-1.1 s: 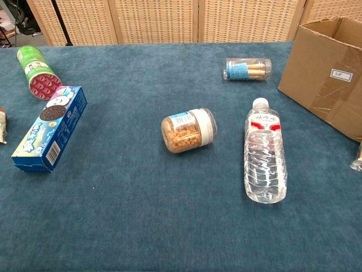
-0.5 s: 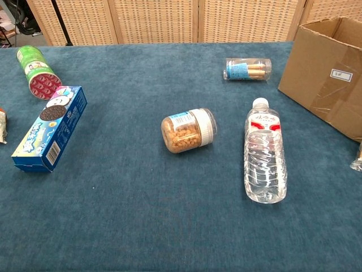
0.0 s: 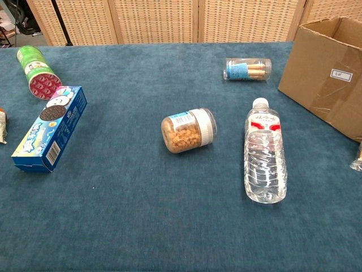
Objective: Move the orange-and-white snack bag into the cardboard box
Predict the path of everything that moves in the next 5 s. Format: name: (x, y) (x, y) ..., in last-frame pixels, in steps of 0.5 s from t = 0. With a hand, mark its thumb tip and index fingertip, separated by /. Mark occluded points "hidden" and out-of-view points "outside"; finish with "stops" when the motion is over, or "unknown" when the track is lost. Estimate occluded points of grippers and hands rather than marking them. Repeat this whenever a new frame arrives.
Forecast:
orange-and-white snack bag: (1, 126) (2, 127) (2, 108) (46, 82) (127, 120) (189, 165) stops
left robot hand: outside outside outside (45, 95)/(77, 63) (111, 128)/(156, 105) (171, 165)/(232, 148) (111, 104)/(179, 22) outside outside outside outside
right robot hand: outside outside outside outside outside outside outside outside outside (280, 157)/(190, 82) (204, 192)/(117, 132)

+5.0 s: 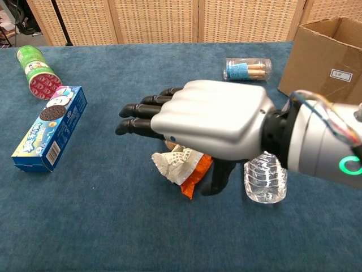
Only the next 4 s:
orange-and-white snack bag: (188, 164) (188, 164) (189, 167) (184, 151) (215, 56) (318, 11) (353, 15) (350, 27) hidden
right robot hand: (204, 192)/(117, 132) (212, 189)/(150, 145) (212, 184)/(169, 154) (199, 165)/(171, 137) (225, 72)/(208, 35) outside outside outside outside

